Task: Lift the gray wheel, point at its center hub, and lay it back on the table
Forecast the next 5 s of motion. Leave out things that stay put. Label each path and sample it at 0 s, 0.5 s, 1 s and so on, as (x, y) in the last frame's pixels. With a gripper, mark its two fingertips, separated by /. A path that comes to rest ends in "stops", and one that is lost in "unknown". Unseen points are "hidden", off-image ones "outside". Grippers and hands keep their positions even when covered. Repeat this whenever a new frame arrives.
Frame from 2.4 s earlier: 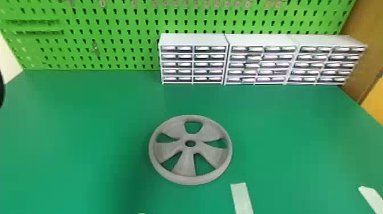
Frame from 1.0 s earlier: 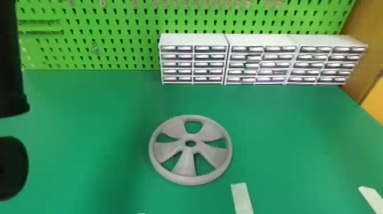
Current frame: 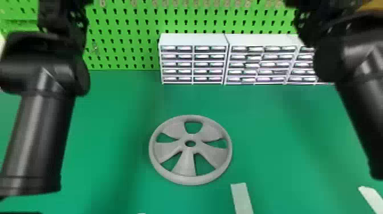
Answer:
robot's left gripper: outside (88, 17)/(112, 15) (107, 45)/(129, 43) (114, 57)/(136, 56) (115, 59)/(137, 59) (119, 55)/(141, 55) (118, 53)/(140, 53) (117, 54)/(139, 54) (116, 58)/(137, 58) (116, 63)/(138, 62) (119, 65)/(141, 64)
robot's right gripper: outside (264, 24)/(291, 25) (257, 52)/(281, 53) (254, 62)/(278, 63) (255, 65)/(279, 66) (253, 62)/(277, 62) (252, 64)/(277, 64) (253, 62)/(277, 62) (254, 63)/(279, 63) (252, 66)/(276, 66) (251, 67)/(274, 68)

